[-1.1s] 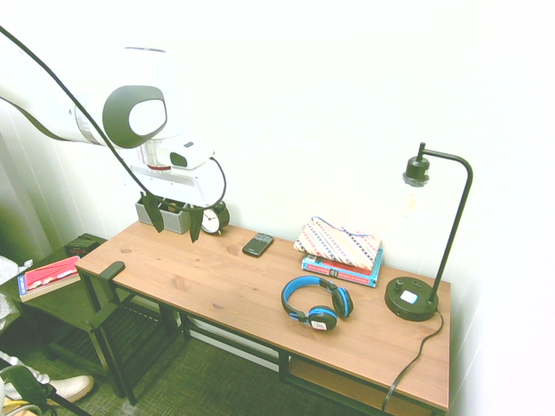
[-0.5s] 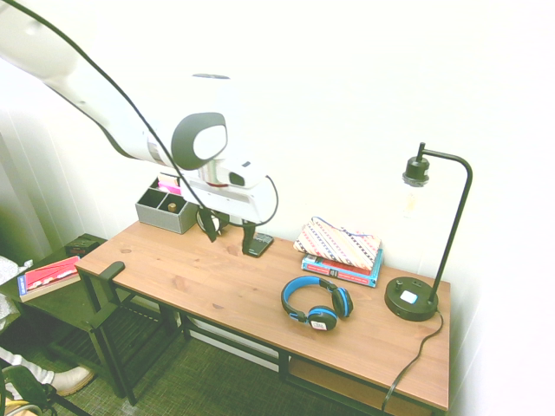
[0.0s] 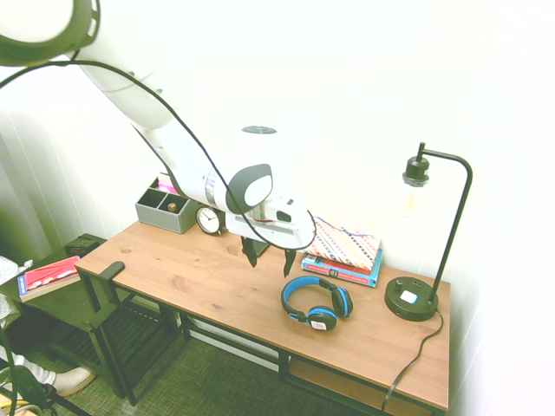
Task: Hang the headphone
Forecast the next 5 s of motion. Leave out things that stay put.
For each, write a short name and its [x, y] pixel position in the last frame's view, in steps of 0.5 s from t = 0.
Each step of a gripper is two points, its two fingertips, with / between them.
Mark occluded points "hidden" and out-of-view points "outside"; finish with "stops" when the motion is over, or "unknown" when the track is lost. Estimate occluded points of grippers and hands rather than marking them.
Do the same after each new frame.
blue and black headphones: [317, 303] [317, 303] [317, 303] [320, 304] [325, 295] [235, 286] [145, 278] [100, 295] [101, 310] [105, 321] [108, 325]
gripper: [288, 275]/[258, 266] [302, 291]/[274, 281] [305, 291]/[282, 283] [299, 293]/[289, 290] [296, 276]/[294, 276] [227, 228]/[225, 228] [110, 242]/[108, 242] [66, 284]/[65, 284] [75, 303]/[74, 303] [76, 313]/[75, 313] [80, 315]/[77, 314]

